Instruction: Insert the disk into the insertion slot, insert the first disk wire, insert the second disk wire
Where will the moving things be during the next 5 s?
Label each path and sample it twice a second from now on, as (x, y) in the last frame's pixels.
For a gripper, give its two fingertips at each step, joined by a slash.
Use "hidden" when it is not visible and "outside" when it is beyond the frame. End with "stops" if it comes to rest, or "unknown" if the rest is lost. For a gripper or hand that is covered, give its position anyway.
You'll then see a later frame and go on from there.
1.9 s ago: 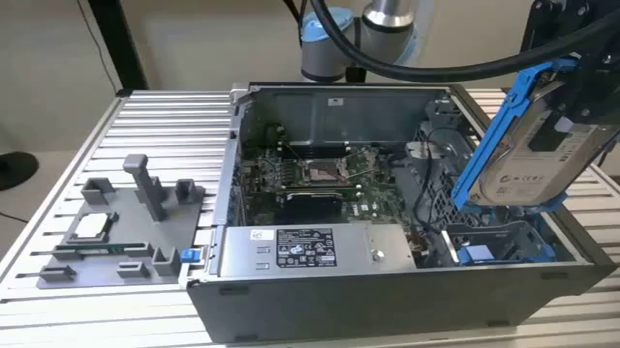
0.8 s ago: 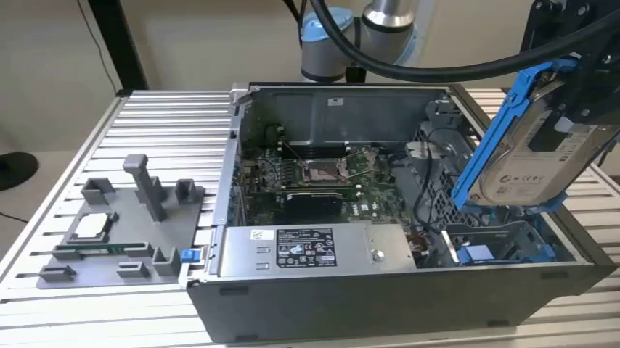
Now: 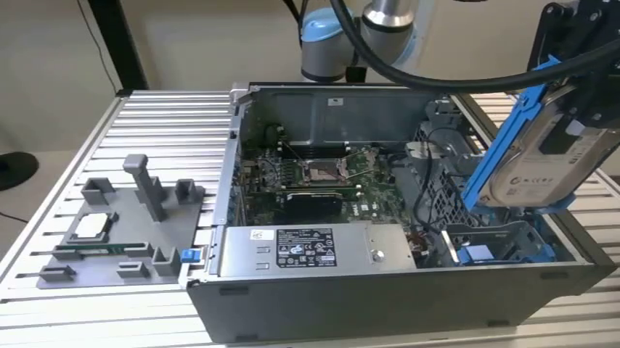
hard disk in blue caddy: (547, 141) (555, 149) (553, 157) (547, 164) (542, 170) (540, 173) (537, 175) (535, 178) (531, 181) (527, 185) (523, 188)
gripper: (541, 140)/(541, 140) (550, 147)/(550, 147) (545, 154)/(545, 154) (539, 162)/(539, 162) (534, 168)/(534, 168) (533, 169)/(533, 169) (532, 170)/(532, 170) (529, 174)/(529, 174) (525, 179)/(525, 179) (520, 182)/(520, 182) (516, 184)/(516, 184)

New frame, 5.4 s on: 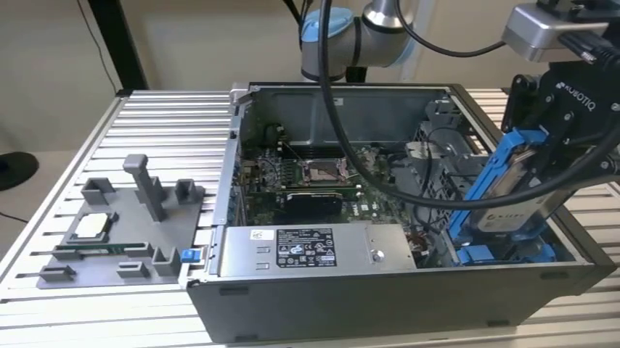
hard disk in blue caddy: (519, 191) (518, 193) (518, 196) (519, 199) (517, 202) (514, 205) (511, 208) (490, 241) (477, 261) stops
gripper: (513, 186)/(513, 186) (511, 188)/(511, 188) (513, 192)/(513, 192) (512, 195)/(512, 195) (509, 197)/(509, 197) (506, 201)/(506, 201) (504, 203)/(504, 203) (492, 166)/(533, 229) (496, 158)/(539, 221) stops

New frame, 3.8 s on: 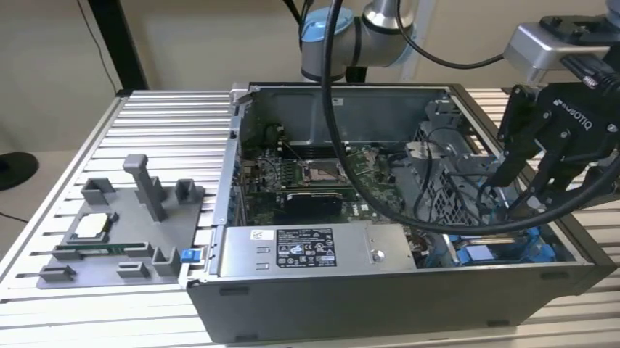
gripper: (495, 161)/(536, 225) (497, 157)/(539, 221) (497, 157)/(539, 221) (497, 157)/(539, 221) (496, 154)/(539, 217) (496, 150)/(538, 212) (491, 147)/(531, 206) (487, 146)/(525, 205) stops

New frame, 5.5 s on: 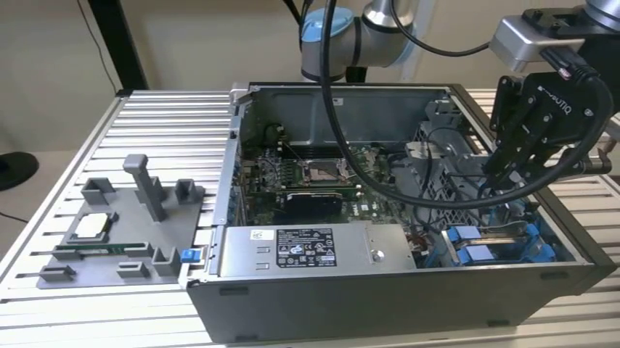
gripper: (485, 143)/(522, 202) (485, 144)/(523, 204) (486, 145)/(523, 205) (497, 180)/(497, 180) (497, 180)/(497, 180) (497, 181)/(497, 181) (497, 181)/(497, 181) (500, 183)/(500, 183) (503, 184)/(503, 184) (505, 187)/(505, 187) (507, 188)/(507, 188)

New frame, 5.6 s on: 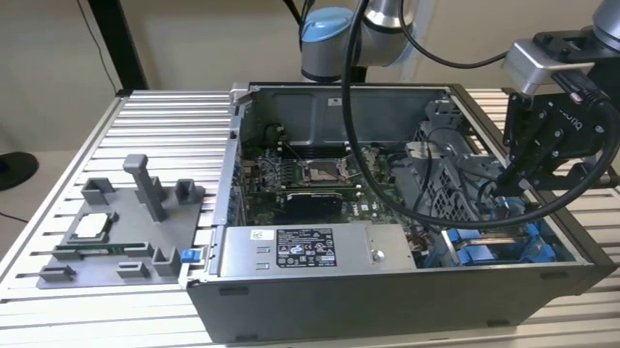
gripper: (507, 188)/(507, 188) (507, 188)/(507, 188) (506, 191)/(506, 191) (508, 198)/(508, 198) (516, 207)/(516, 207) (519, 213)/(519, 213) (519, 214)/(519, 214) (519, 214)/(519, 214) (516, 214)/(516, 214) (514, 214)/(514, 214) (511, 213)/(511, 213)

